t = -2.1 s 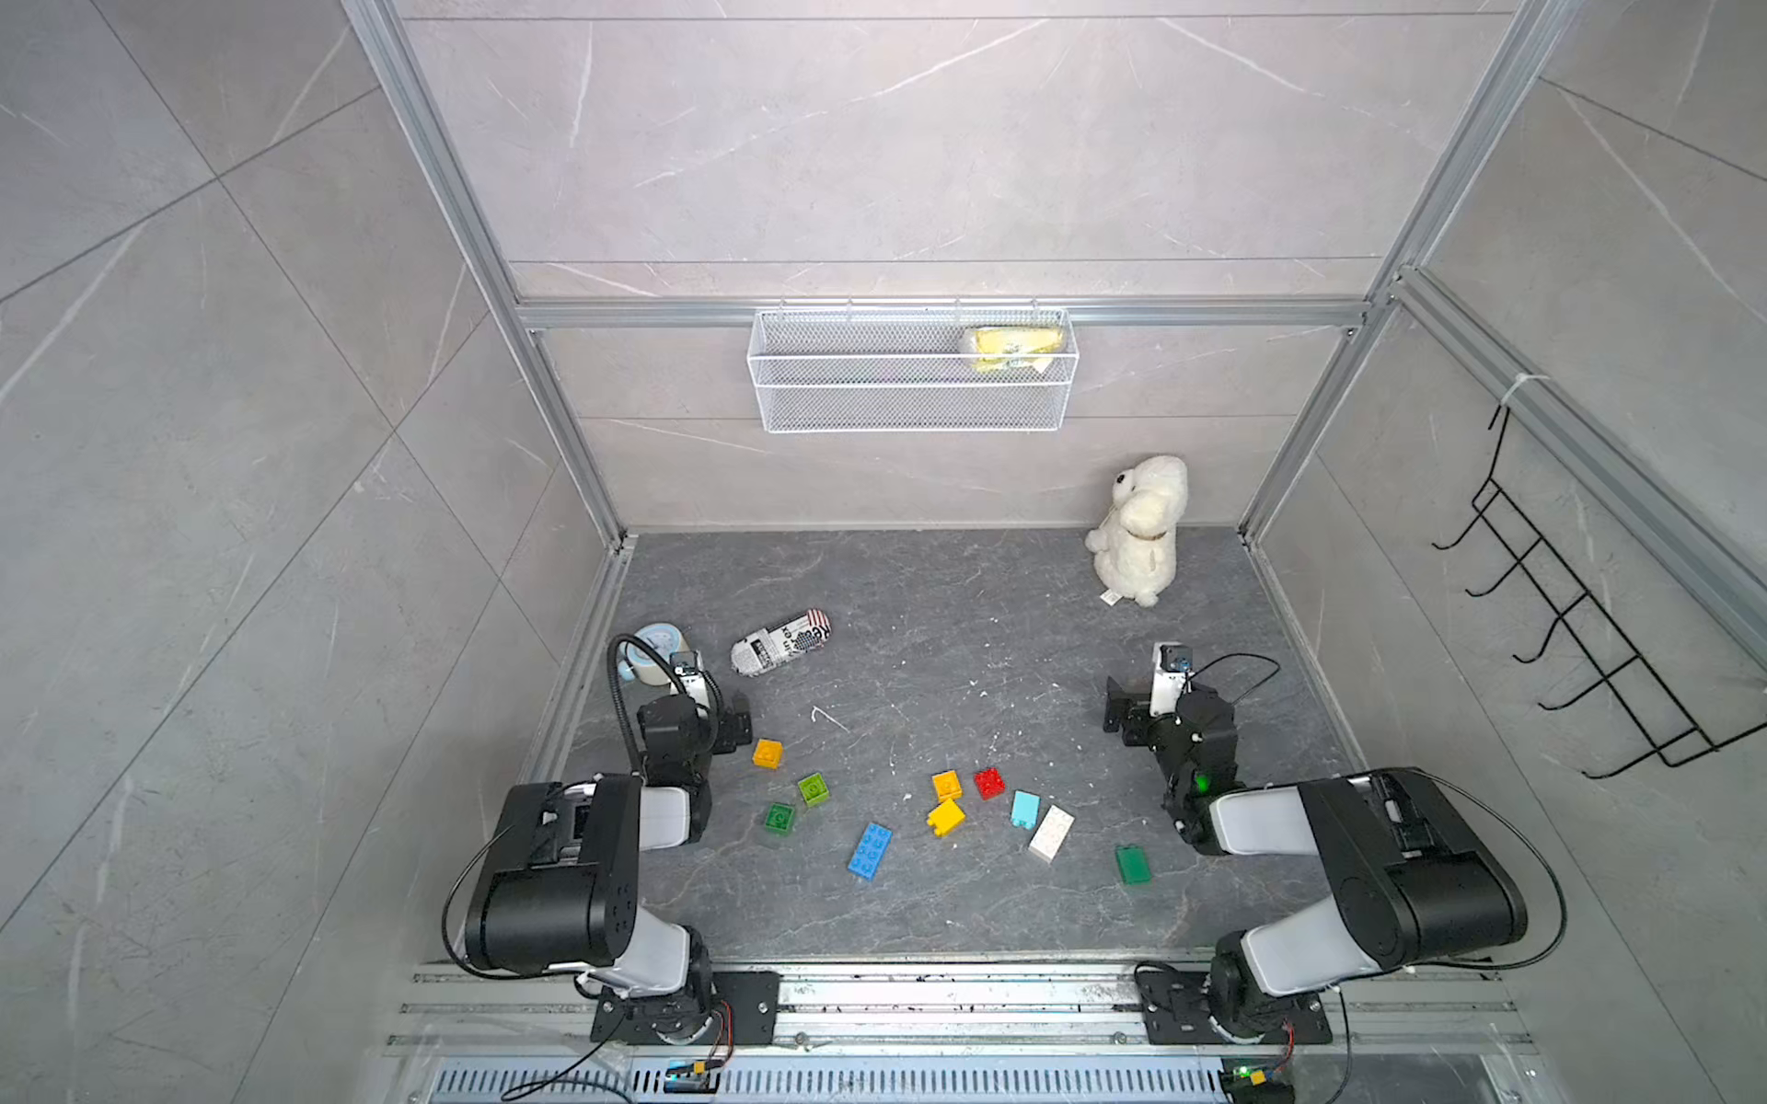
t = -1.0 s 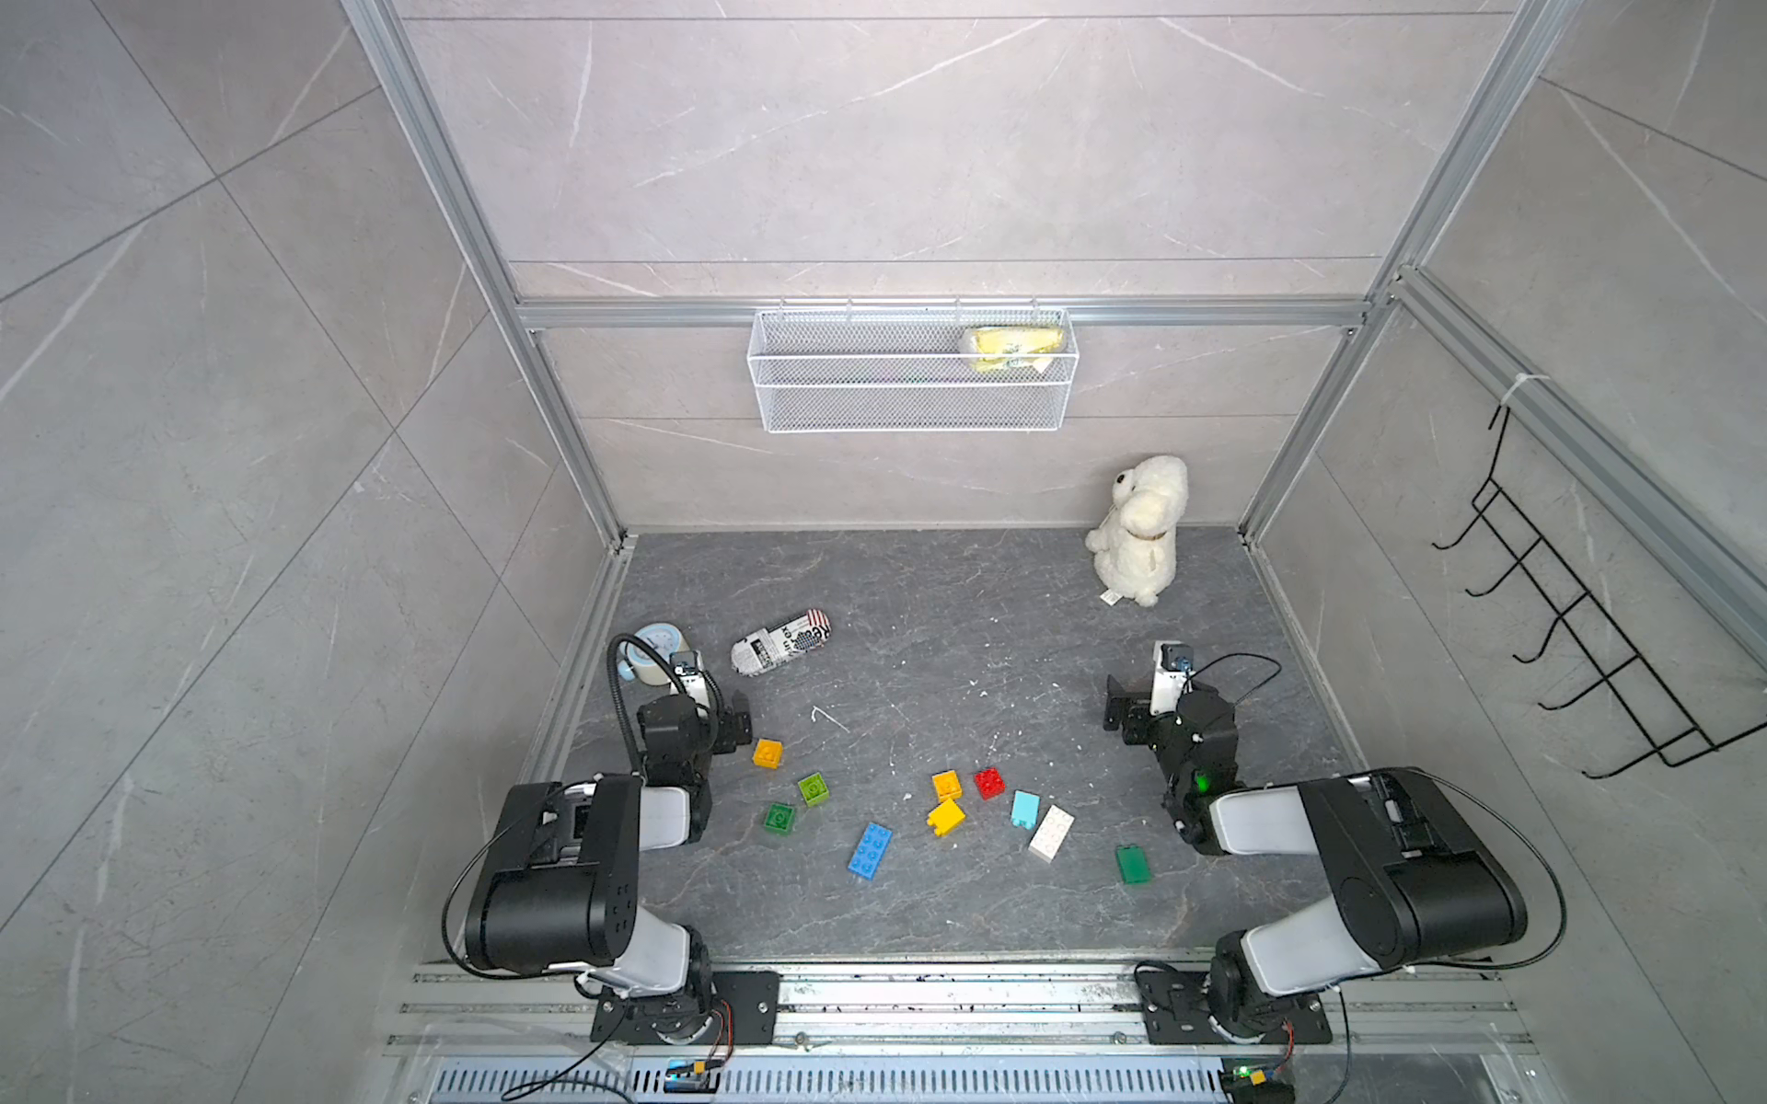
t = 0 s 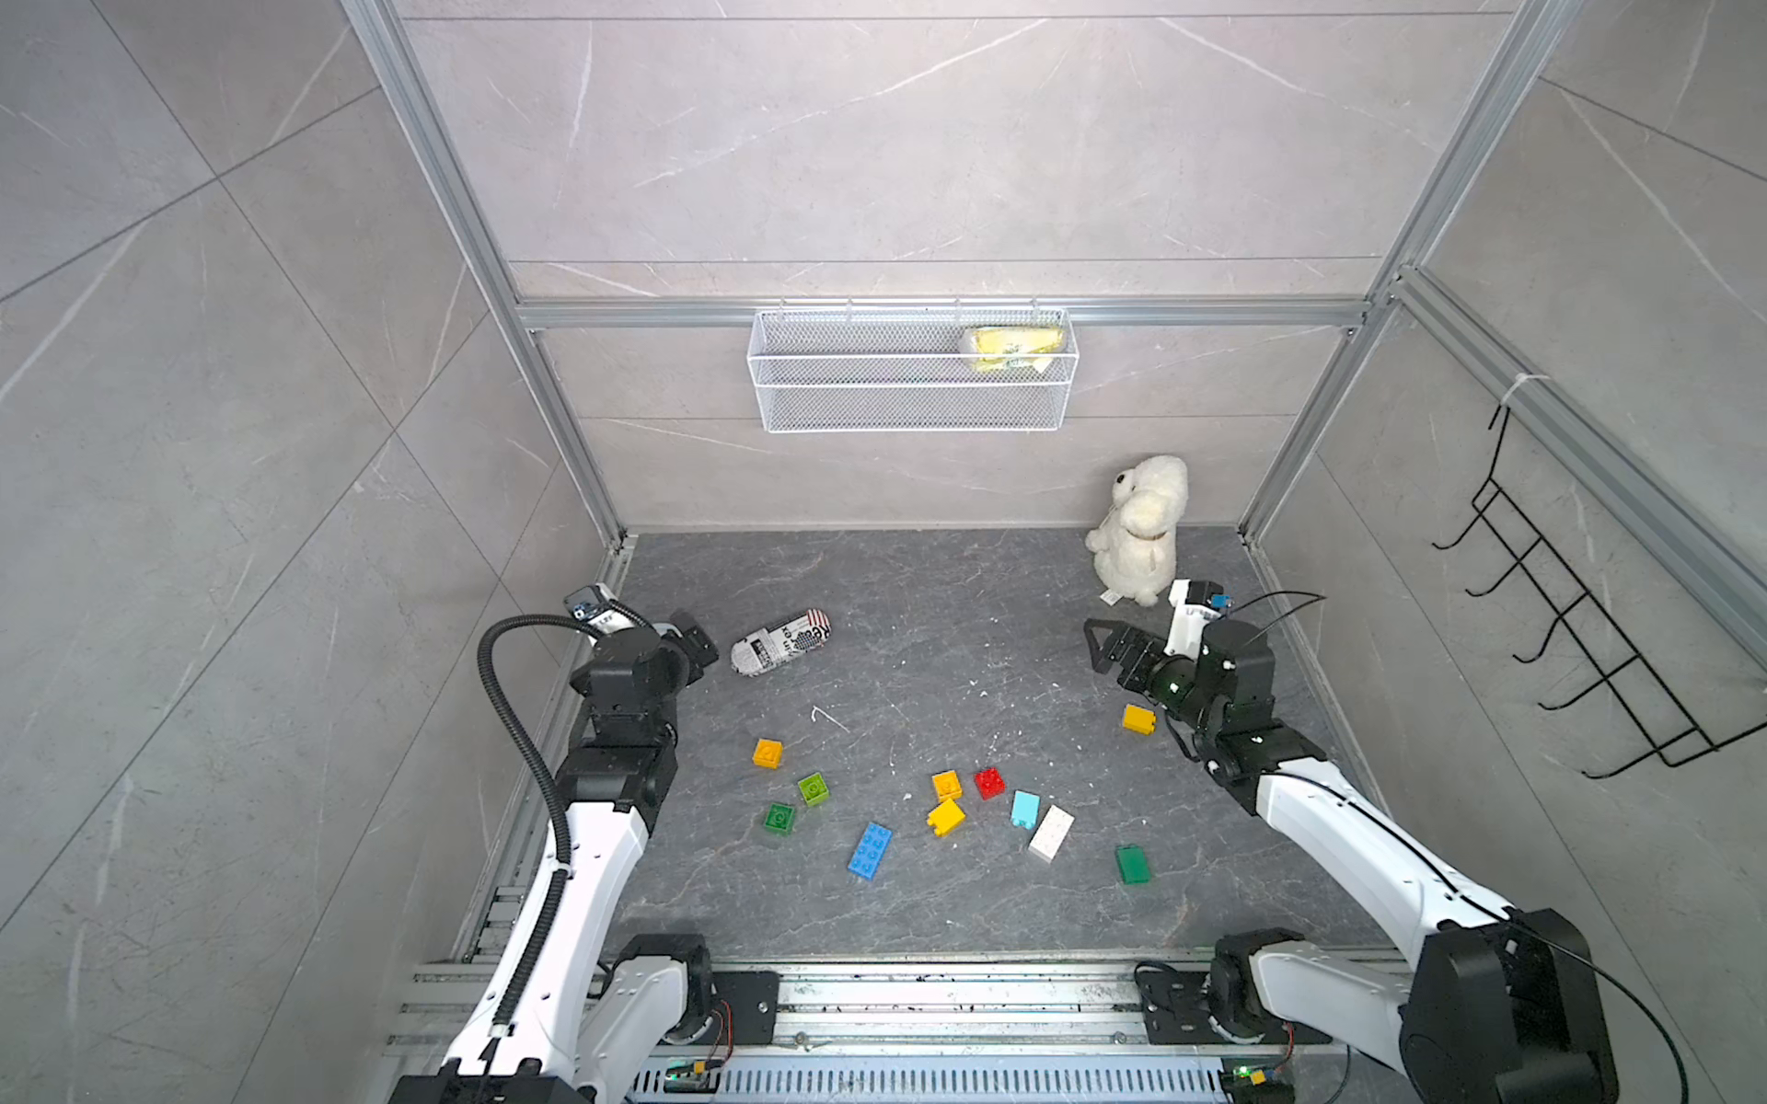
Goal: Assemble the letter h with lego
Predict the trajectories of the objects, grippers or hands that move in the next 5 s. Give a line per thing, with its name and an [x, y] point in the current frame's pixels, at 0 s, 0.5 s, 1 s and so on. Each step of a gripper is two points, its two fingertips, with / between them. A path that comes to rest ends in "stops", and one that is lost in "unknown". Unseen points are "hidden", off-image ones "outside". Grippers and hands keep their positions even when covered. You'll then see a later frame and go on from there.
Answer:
red lego brick: [988, 781] [988, 781] hidden hidden hidden hidden hidden hidden [944, 740] [944, 740] hidden
robot's left gripper: [614, 652]/[684, 612] [698, 636]/[768, 610] [768, 672]/[839, 664] [762, 678]/[834, 666] [764, 679]/[836, 667] [767, 682]/[838, 668] [771, 684]/[838, 669] [774, 686]/[845, 670] [783, 687]/[852, 673] [863, 736]/[928, 736] [900, 782]/[965, 773]
robot's right gripper: [1087, 623]/[1137, 641] [1038, 644]/[1087, 657] [945, 809]/[990, 790] [955, 787]/[999, 772] [974, 788]/[1007, 777] [975, 782]/[997, 776] [943, 752]/[965, 751] [923, 741]/[961, 743] [952, 703]/[1005, 707] [1038, 757]/[1083, 759] [1016, 750]/[1058, 751]

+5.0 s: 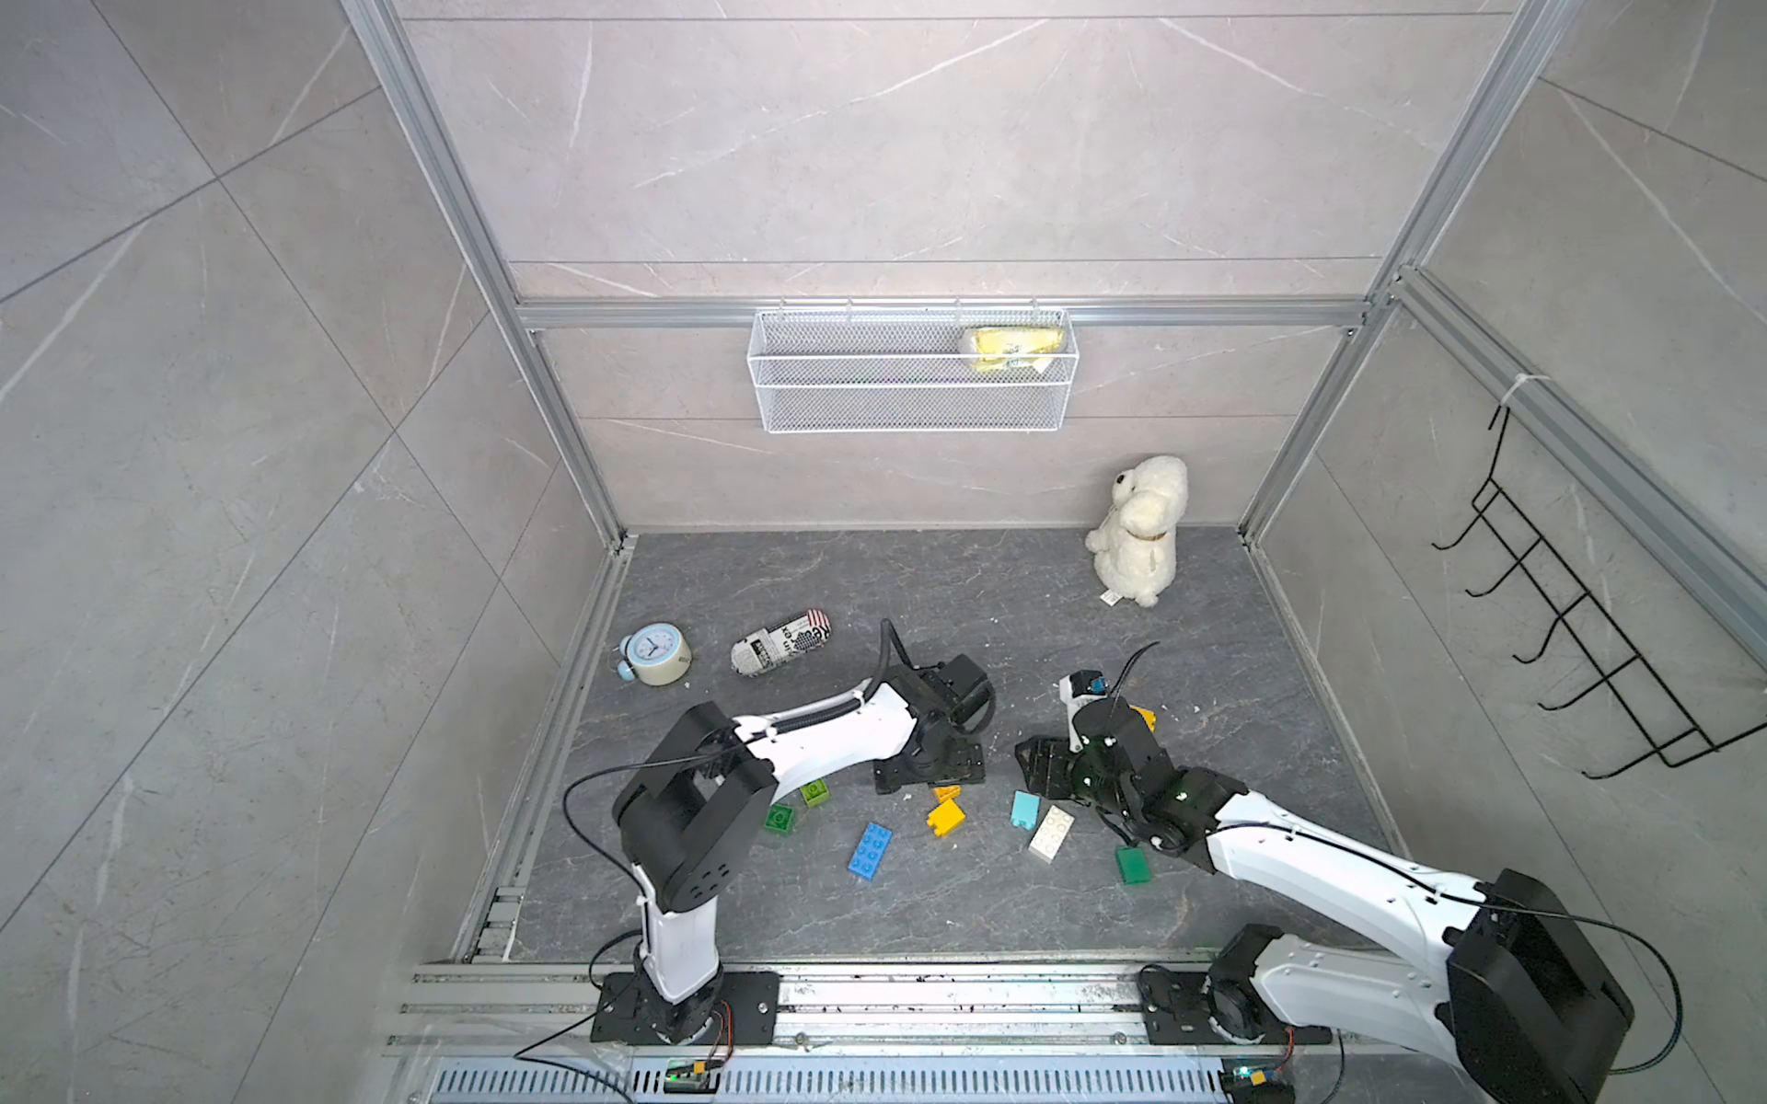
orange-yellow square lego brick: [944, 784] [944, 784] [950, 787] [959, 767] [970, 748] [985, 740] [998, 751] hidden hidden hidden hidden
robot's left gripper: [900, 782]/[965, 773] [913, 786]/[969, 764] [932, 787]/[959, 774] [927, 757]/[946, 743] [962, 747]/[979, 733] [971, 740]/[988, 726] [992, 746]/[1008, 732] [975, 762]/[1023, 727] [807, 771]/[854, 723] [783, 786]/[832, 736] [786, 789]/[836, 738]
robot's right gripper: [1016, 750]/[1058, 751] [1023, 753]/[1067, 756] [1025, 754]/[1068, 756] [968, 767]/[991, 763] [955, 766]/[968, 762] [975, 750]/[991, 746] [987, 749]/[1003, 747] [1011, 746]/[1025, 744] [987, 730]/[1002, 723] [985, 723]/[999, 711] [972, 732]/[998, 710]

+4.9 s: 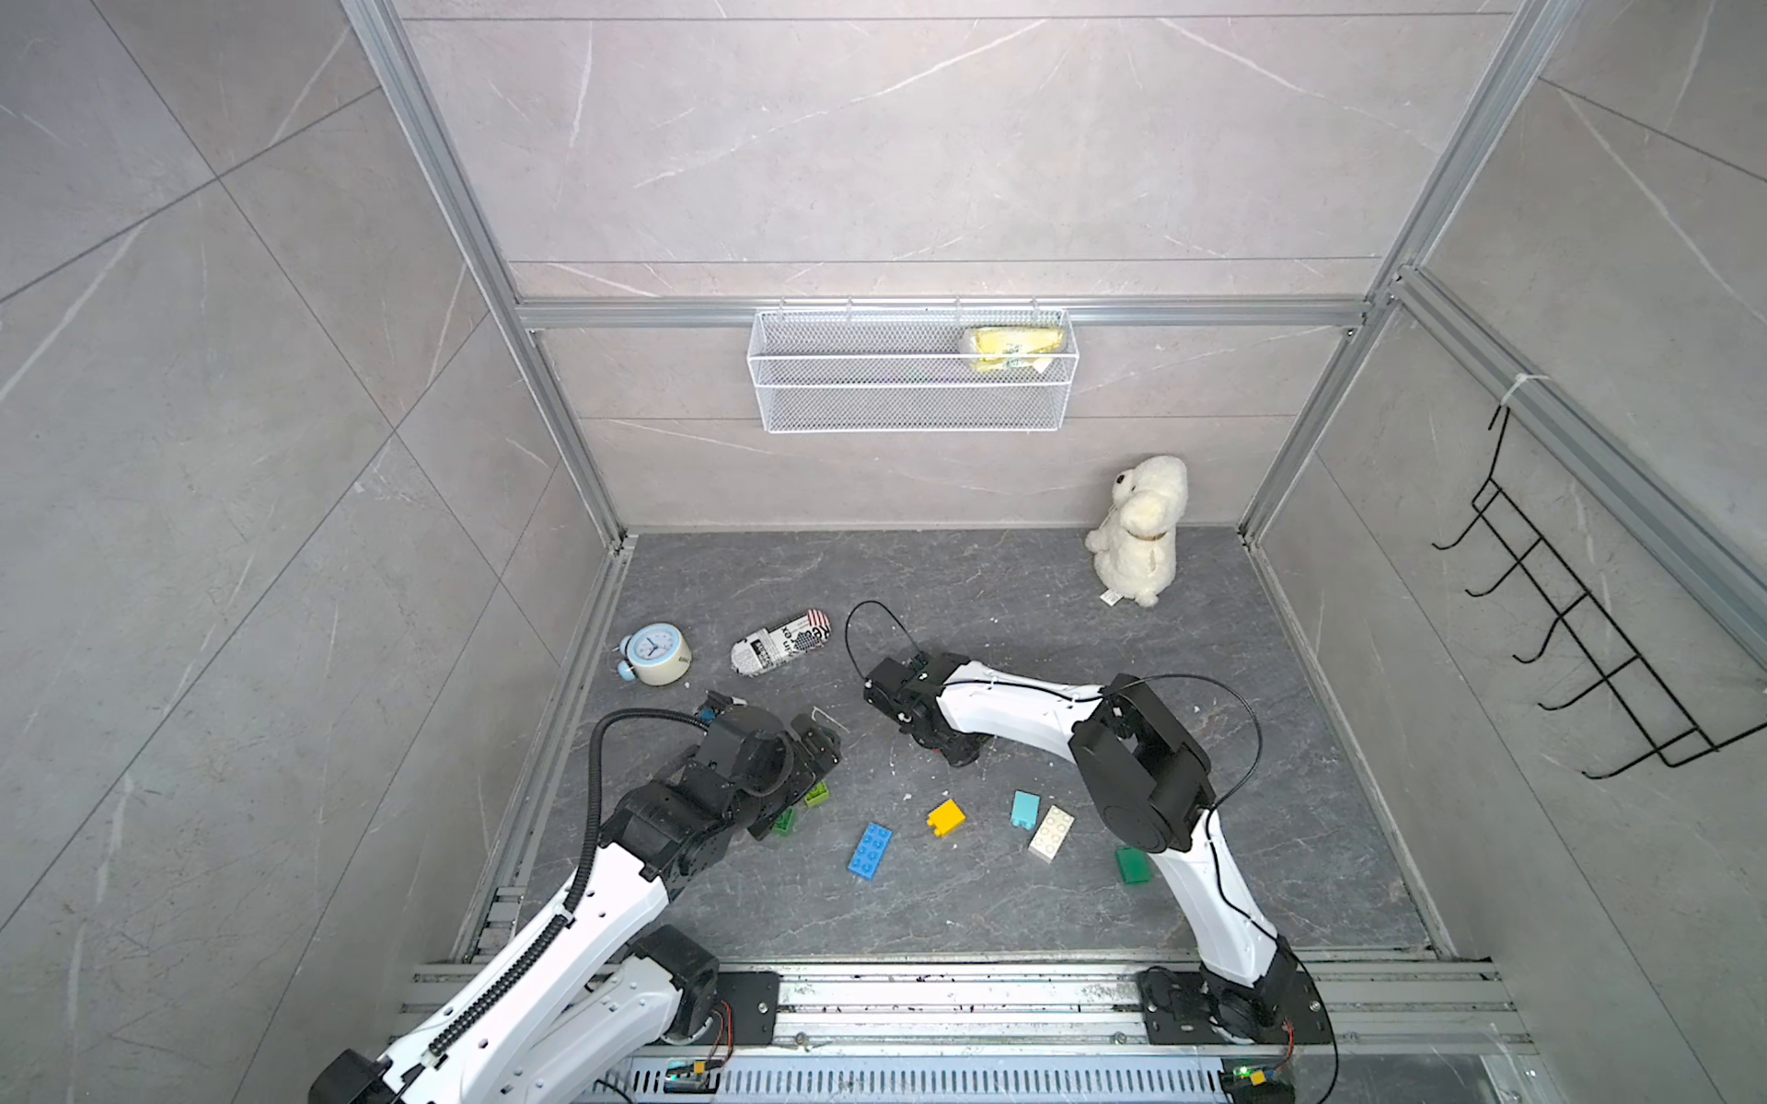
orange-yellow square lego brick: hidden hidden [975, 723] [976, 727] [977, 729] hidden [975, 723] [988, 705] [1007, 706] [1026, 713] [1014, 730]
robot's left gripper: [786, 789]/[835, 737] [789, 792]/[841, 743] [882, 746]/[948, 725] [972, 709]/[1027, 701] [964, 721]/[1002, 713] [966, 738]/[981, 734] [972, 720]/[985, 714] [988, 704]/[997, 695] [1022, 716]/[1030, 706] stops
robot's right gripper: [978, 730]/[1001, 708] [960, 732]/[991, 716] [1046, 722]/[1083, 733] [1079, 736]/[1105, 752] [1078, 732]/[1100, 747] [1061, 727]/[1081, 740] [1010, 718]/[1024, 729] [989, 723]/[1002, 731] [1001, 727]/[1019, 731] [1018, 728]/[1029, 730] [1024, 724]/[1045, 726]

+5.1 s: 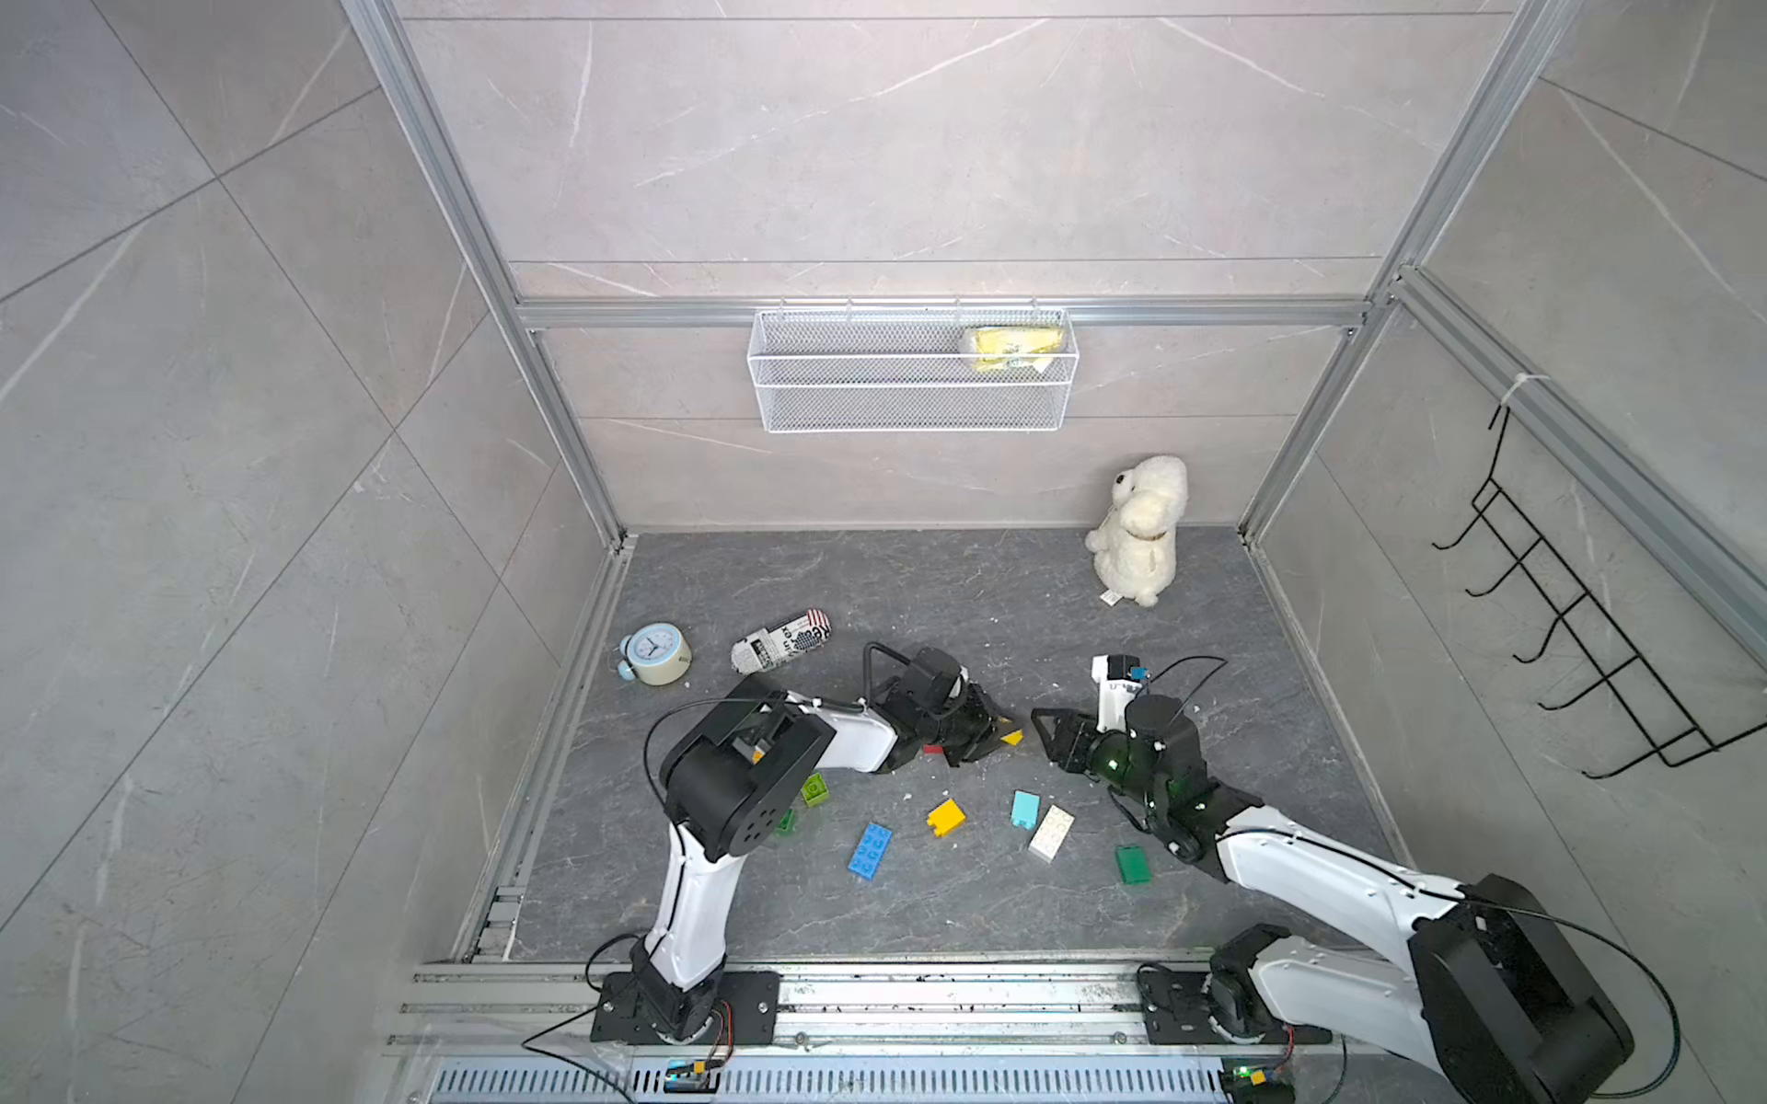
red lego brick: [936, 740] [936, 740] [936, 740] [936, 740] [936, 740] [936, 740] hidden hidden hidden [861, 698] [861, 698]
orange-yellow square lego brick: [1011, 734] [1016, 726] [1006, 727] [997, 734] [992, 737] [987, 737] [968, 734] stops
robot's left gripper: [1016, 736]/[1025, 726] [1017, 726]/[1030, 716] [997, 726]/[1023, 715] [993, 726]/[1008, 720] [989, 734]/[1003, 729] [984, 736]/[997, 732] [956, 734]/[976, 727] [940, 734]/[975, 720] [895, 735]/[940, 724] [869, 730]/[918, 726] [868, 729]/[918, 725]
robot's right gripper: [1032, 714]/[1055, 718] [1064, 721]/[1092, 730] [1069, 726]/[1098, 735] [1066, 725]/[1096, 734] [1068, 726]/[1094, 734] [1042, 734]/[1071, 742] [1021, 736]/[1054, 742] [1000, 738]/[1036, 744] [971, 749]/[1001, 743] [951, 742]/[984, 724] [952, 741]/[980, 723]

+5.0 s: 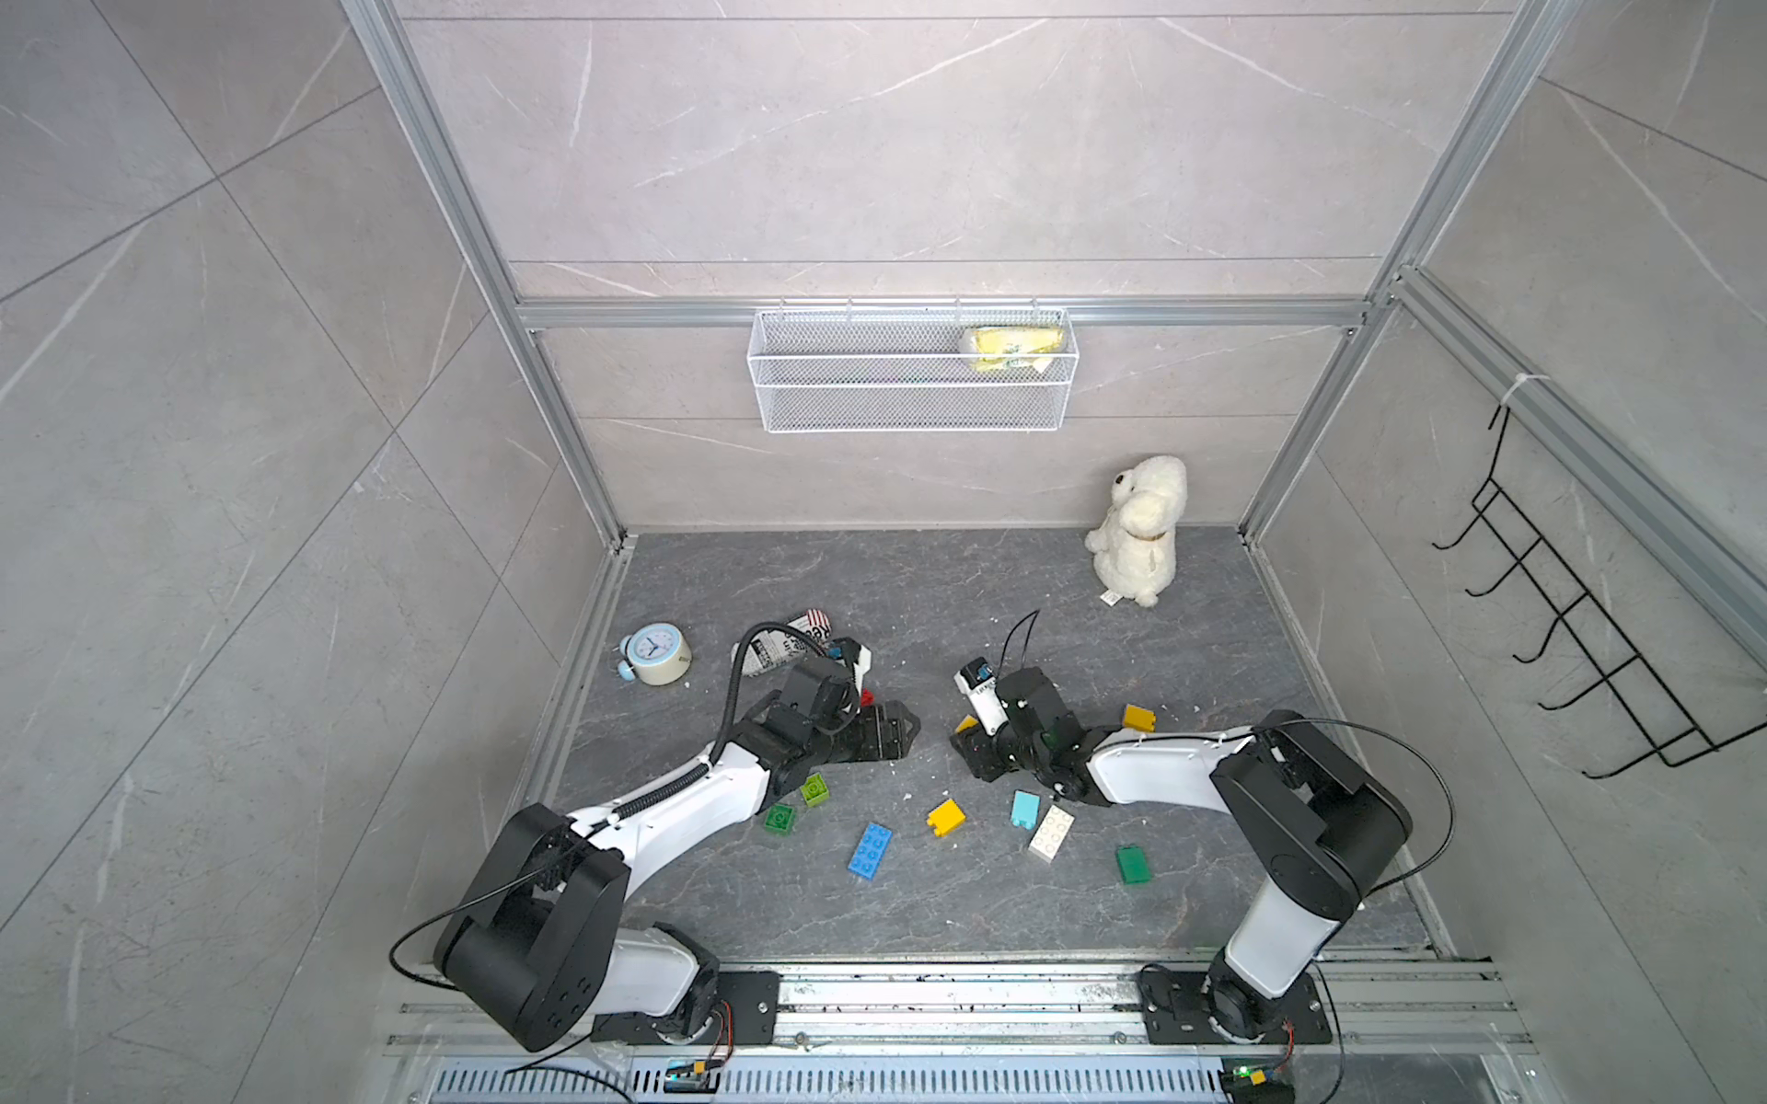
orange-yellow square lego brick: [966, 729] hidden hidden [984, 761] [969, 756] stops
robot's left gripper: [868, 729]/[918, 725] [868, 729]/[918, 725] [861, 730]/[913, 725] [853, 731]/[906, 724] [846, 724]/[906, 715] [811, 727]/[875, 715] [831, 648]/[885, 647] [838, 677]/[883, 685] [839, 691]/[879, 700] [854, 696]/[874, 700] [872, 713]/[893, 713]
robot's right gripper: [952, 741]/[980, 723] [955, 737]/[971, 726] [961, 719]/[980, 710] [976, 761]/[995, 750] [940, 757]/[976, 735] [998, 706]/[1055, 698] [1013, 760]/[1053, 758] [1009, 748]/[1048, 749] [1005, 755]/[1042, 755] [1002, 754]/[1036, 754] [987, 733]/[1017, 733]

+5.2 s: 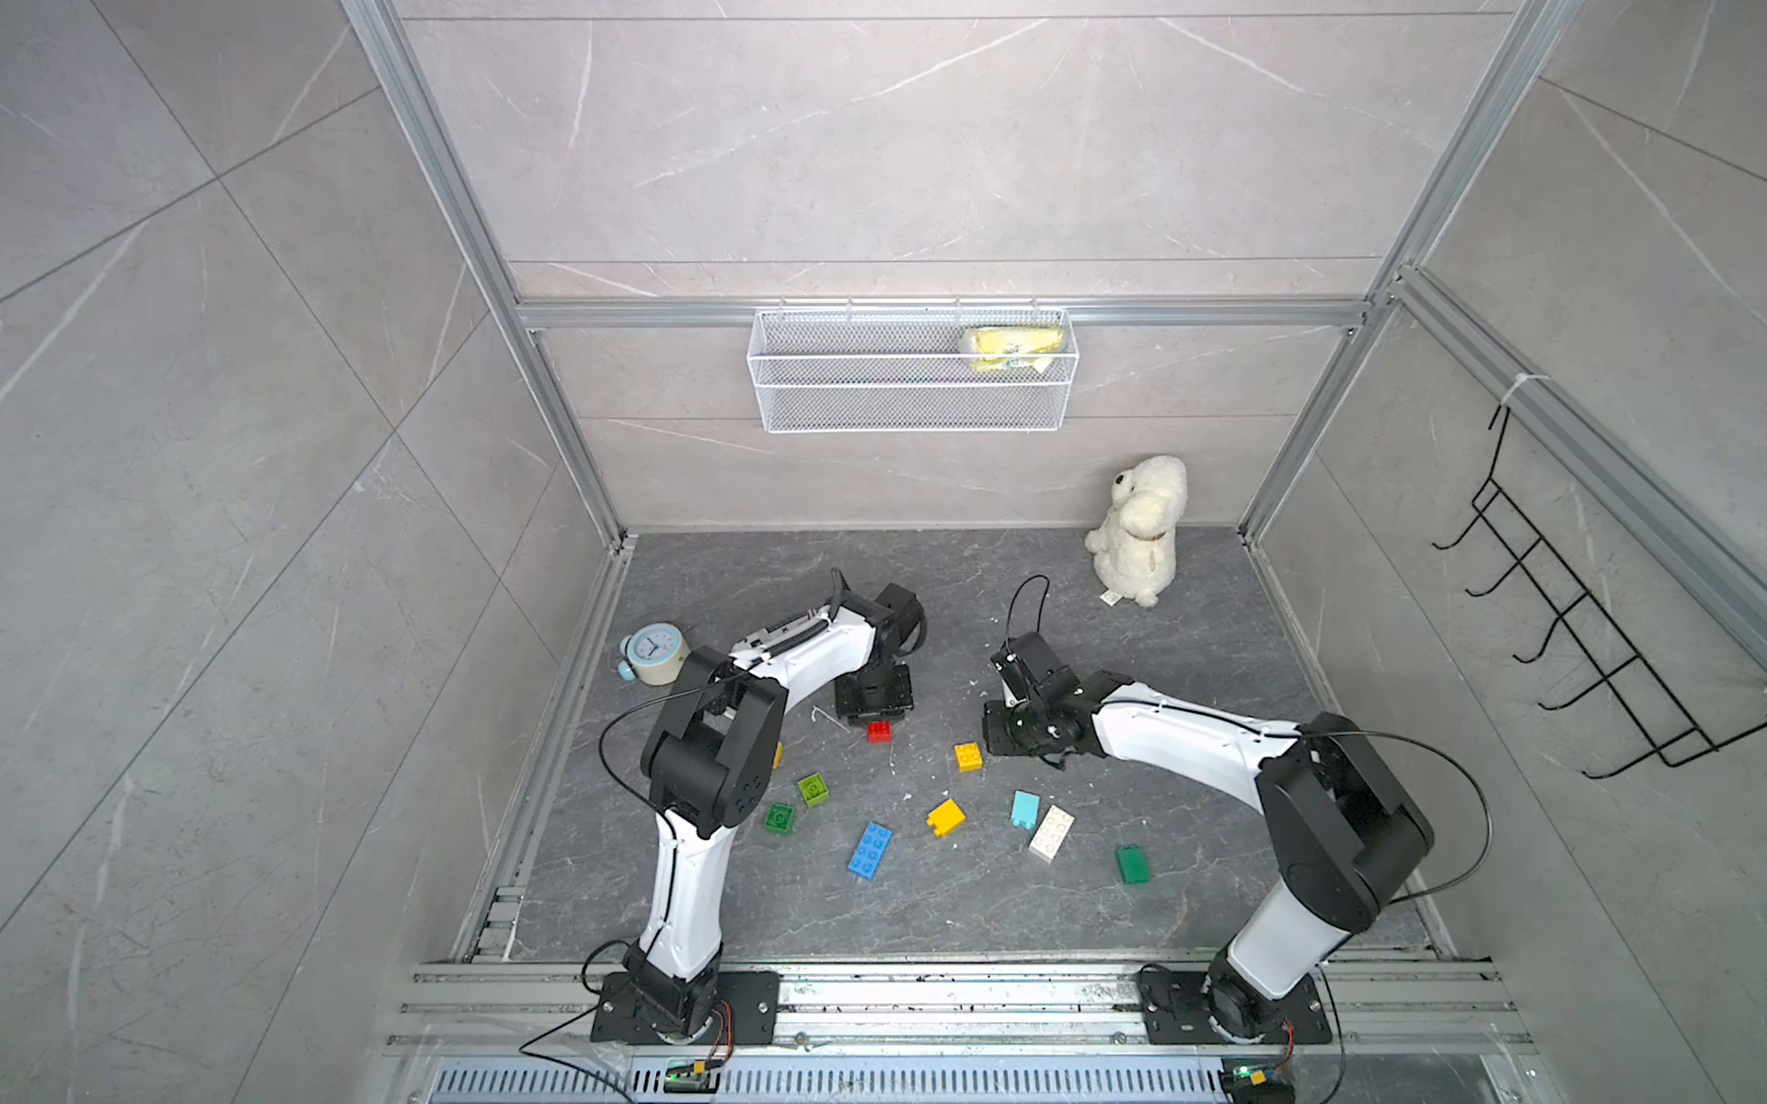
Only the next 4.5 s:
red lego brick: [878, 729] [908, 740] [932, 727] [925, 744] stops
orange-yellow square lego brick: [969, 756] [965, 756] [927, 756] stops
robot's left gripper: [871, 725]/[892, 723] [898, 737]/[920, 728] [922, 722]/[944, 715] [920, 742]/[942, 739] stops
robot's right gripper: [985, 734]/[1004, 734] [979, 759]/[985, 760] [941, 763]/[946, 763] [969, 754]/[979, 757] stops

